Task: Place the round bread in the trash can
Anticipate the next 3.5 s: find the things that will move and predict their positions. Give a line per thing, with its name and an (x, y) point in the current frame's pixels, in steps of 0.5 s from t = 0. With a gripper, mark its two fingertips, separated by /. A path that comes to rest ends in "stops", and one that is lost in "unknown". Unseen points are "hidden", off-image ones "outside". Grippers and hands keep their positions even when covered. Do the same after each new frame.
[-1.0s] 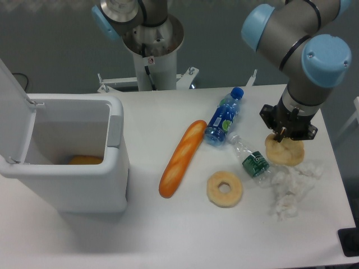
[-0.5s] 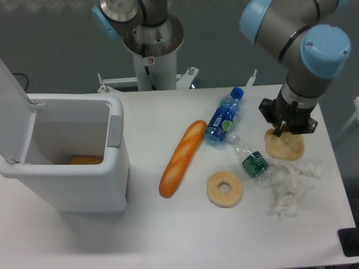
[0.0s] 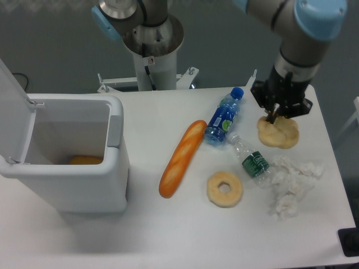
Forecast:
round bread roll: (278, 132) (217, 133) (156, 134) (94, 135) (75, 131) (65, 128) hidden hidden
gripper: (271, 124)/(271, 124) (220, 113)/(220, 113) (153, 122)/(153, 122) (86, 122)/(86, 122) (68, 109)/(68, 109) (74, 123)/(46, 103) (109, 125)/(74, 105) (188, 129)/(156, 112)

